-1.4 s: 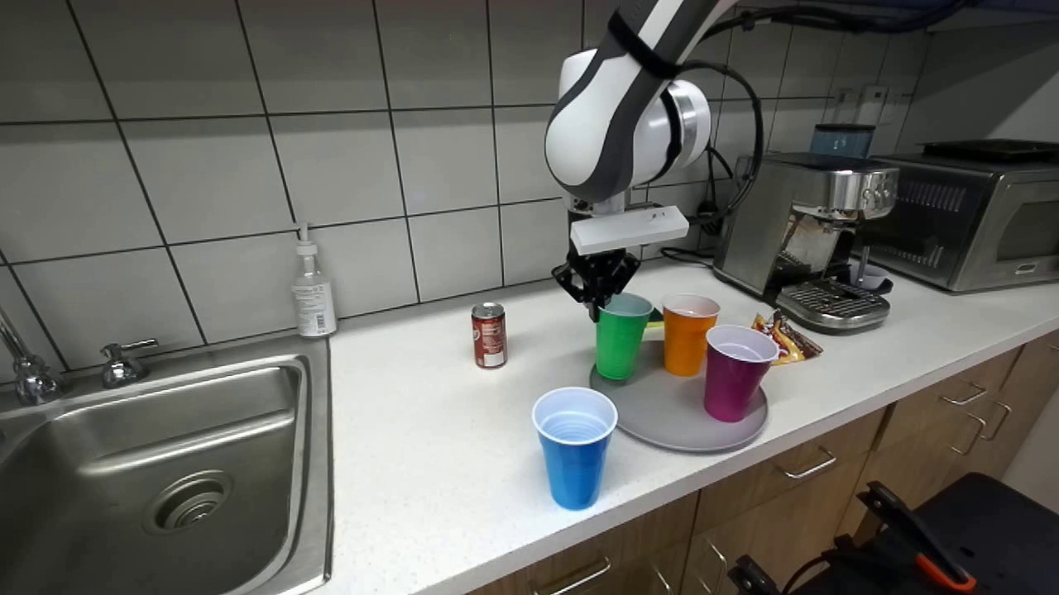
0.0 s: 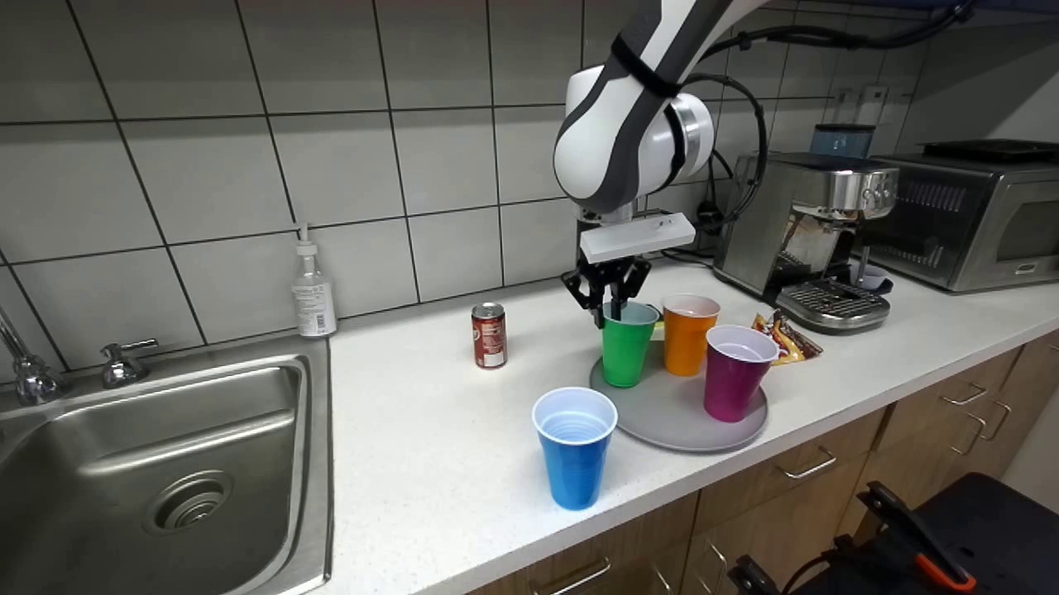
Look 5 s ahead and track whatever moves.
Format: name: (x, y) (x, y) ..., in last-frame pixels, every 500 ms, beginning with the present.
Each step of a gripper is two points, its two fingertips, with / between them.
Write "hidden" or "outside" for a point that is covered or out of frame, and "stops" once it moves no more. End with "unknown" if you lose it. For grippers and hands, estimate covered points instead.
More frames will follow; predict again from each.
gripper: (614, 322)/(600, 326) (628, 312)/(585, 325) (626, 299)/(576, 313) (623, 292)/(571, 308) (612, 301)/(559, 320) (591, 312)/(534, 336) (579, 328)/(520, 358) (575, 347)/(514, 381) (572, 366)/(510, 402) (564, 387)/(500, 421) (557, 404)/(493, 438)

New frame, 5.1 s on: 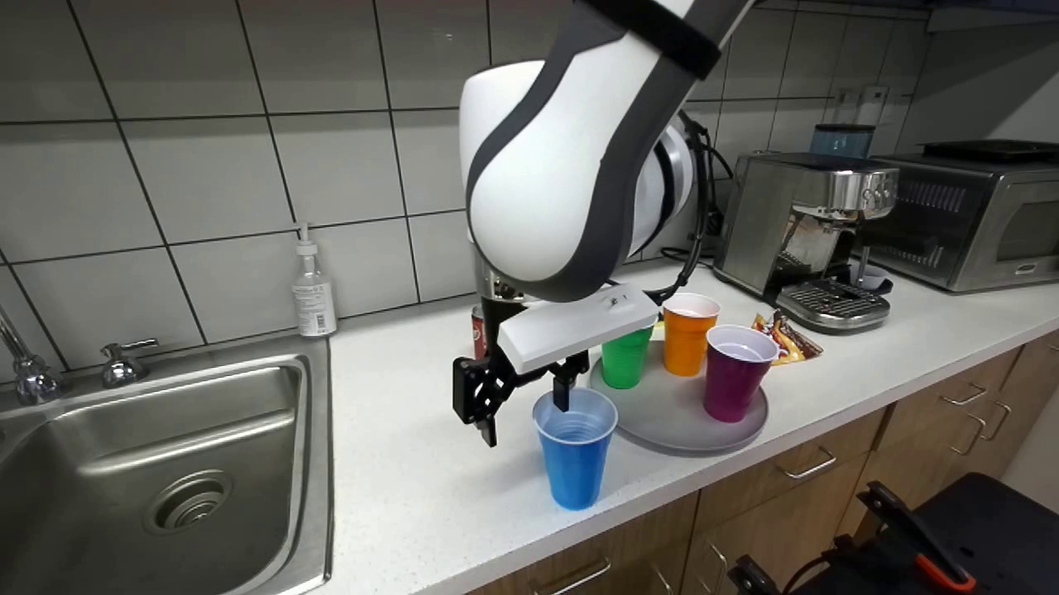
blue plastic cup: (574, 446) (569, 442) (563, 438) (557, 433) (555, 408) (565, 383) (582, 371) (600, 364) (620, 358) (633, 354) (644, 361)
gripper: (556, 406)/(493, 440) (545, 424)/(499, 449) (528, 435)/(519, 440) (525, 422)/(522, 424) (523, 397)/(519, 398) (533, 368)/(530, 369) (556, 353)/(553, 354) (573, 349)/(571, 350) (592, 345)/(589, 346) (608, 341)/(606, 342) (619, 348)/(616, 349)

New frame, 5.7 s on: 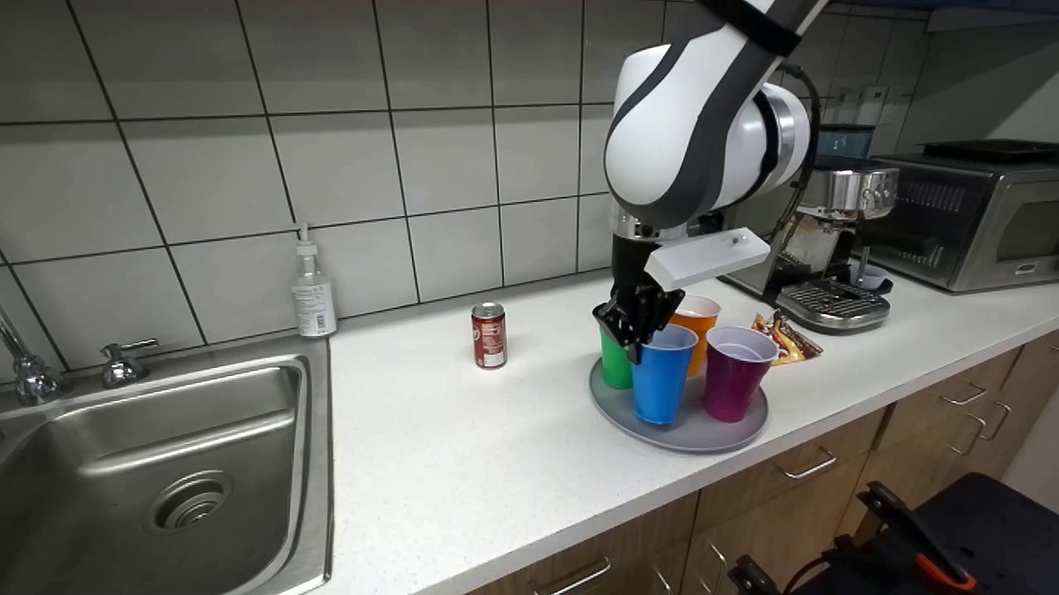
gripper: (636, 360)/(633, 361) (646, 364)/(644, 365) (648, 368)/(646, 369) (646, 367)/(644, 368) (644, 368)/(642, 369) (648, 368)/(640, 372) (660, 356)/(626, 375) (665, 345)/(619, 369) (664, 328)/(617, 351) (667, 311)/(619, 333) (668, 311)/(620, 334)

